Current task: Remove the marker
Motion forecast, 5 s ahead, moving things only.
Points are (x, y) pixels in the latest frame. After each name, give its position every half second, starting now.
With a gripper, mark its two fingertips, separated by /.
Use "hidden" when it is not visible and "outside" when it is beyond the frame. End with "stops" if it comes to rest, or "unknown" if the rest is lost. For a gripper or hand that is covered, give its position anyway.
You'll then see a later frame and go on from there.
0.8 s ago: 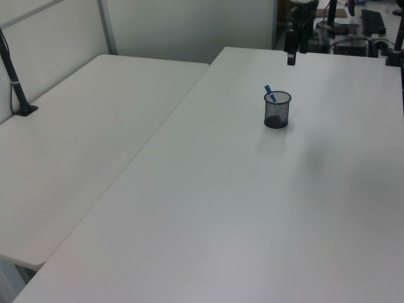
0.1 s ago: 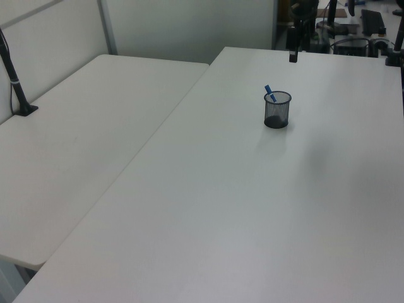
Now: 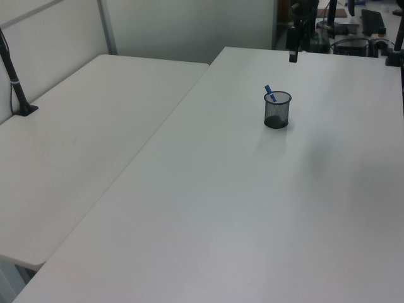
white marker with blue cap: (275, 104) (275, 104) (275, 104) (275, 104) (275, 104) (275, 104) (275, 104) (275, 104) (273, 97) (267, 82) (267, 92)
gripper: (304, 51)/(293, 62) (303, 45)/(293, 56) (297, 55)/(288, 65) (292, 64)/(284, 73) (289, 69)/(282, 76) (280, 78)/(271, 85) (275, 82)/(268, 88) (272, 86)/(266, 91) (267, 86)/(264, 88) (259, 57)/(256, 58) (257, 75)/(255, 77)

